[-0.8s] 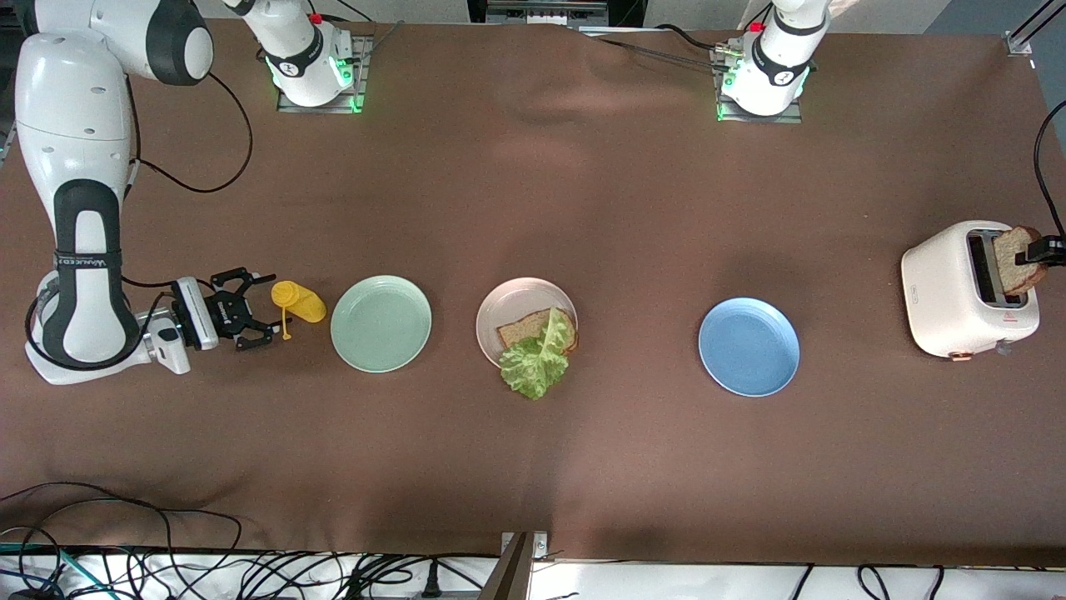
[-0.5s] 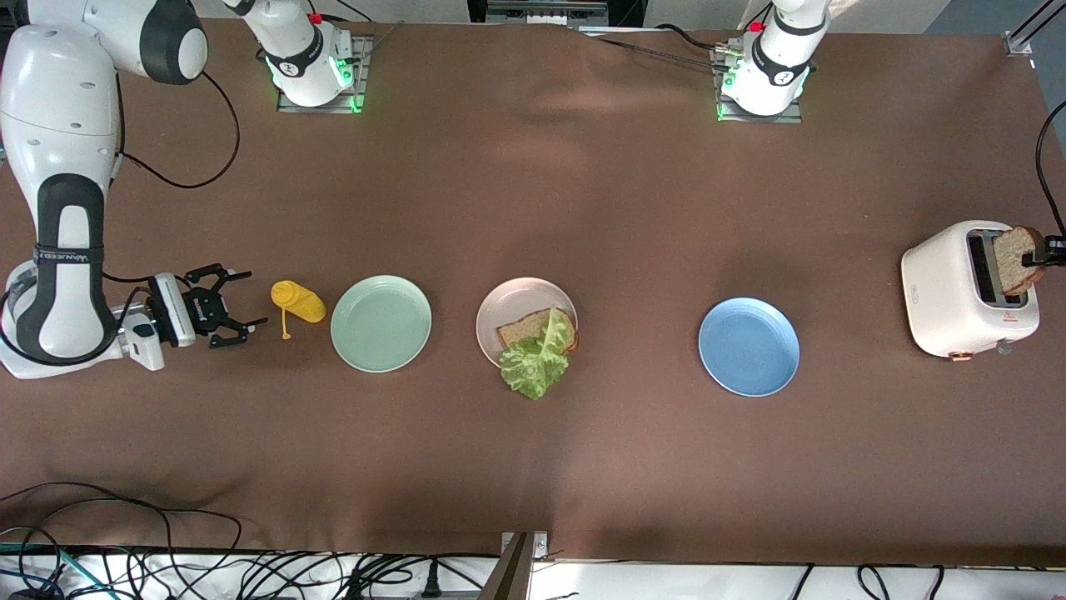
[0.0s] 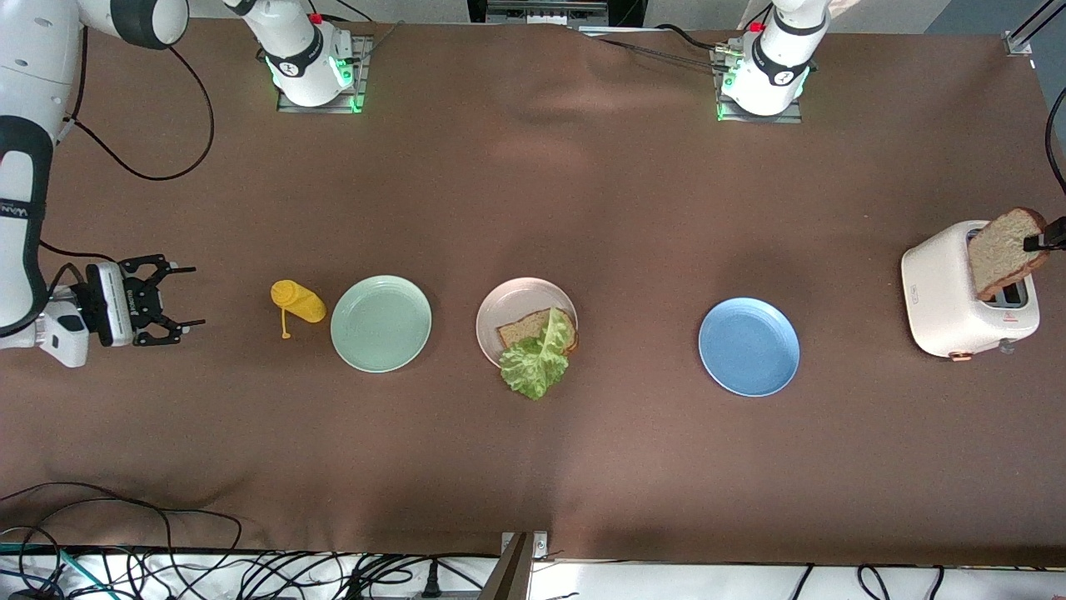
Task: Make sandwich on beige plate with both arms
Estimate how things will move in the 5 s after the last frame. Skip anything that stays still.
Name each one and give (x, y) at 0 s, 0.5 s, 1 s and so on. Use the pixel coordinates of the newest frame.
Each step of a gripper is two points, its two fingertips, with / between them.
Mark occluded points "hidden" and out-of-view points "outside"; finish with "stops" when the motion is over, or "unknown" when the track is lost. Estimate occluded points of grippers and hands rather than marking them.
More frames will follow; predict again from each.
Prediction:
slice of toast bread: (1006, 253) (937, 253) (833, 272) (742, 313) (653, 342) (586, 342) (545, 336) (521, 332) stops
robot's left gripper: (1027, 246)/(1031, 247) (977, 244)/(981, 245) (866, 264)/(869, 264) (769, 310)/(771, 308) (666, 338)/(669, 337) (597, 337)/(601, 336) (546, 328)/(549, 327) (534, 326)/(537, 326) (521, 316)/(524, 316) (524, 328)/(537, 324) (546, 350)/(569, 341)
robot's right gripper: (203, 319)/(194, 271) (152, 307)/(162, 257) (119, 280)/(158, 241) (138, 254)/(199, 234) (103, 247)/(168, 239) (67, 215)/(134, 208) (71, 199)/(139, 196) (62, 197)/(131, 195) stops

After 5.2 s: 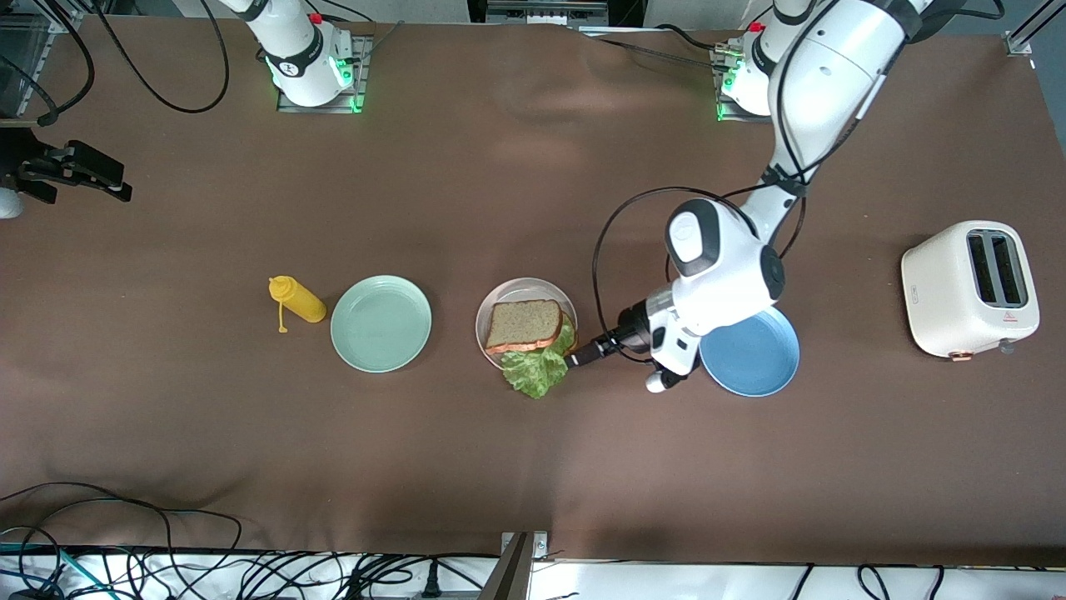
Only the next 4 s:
robot's left gripper: (566, 362)/(588, 351) (632, 375)/(663, 360) (730, 359)/(768, 347) (787, 328)/(830, 315) (837, 295)/(887, 281) (872, 258)/(929, 247) (877, 237)/(936, 226) (905, 207)/(968, 195) (907, 204)/(971, 192)

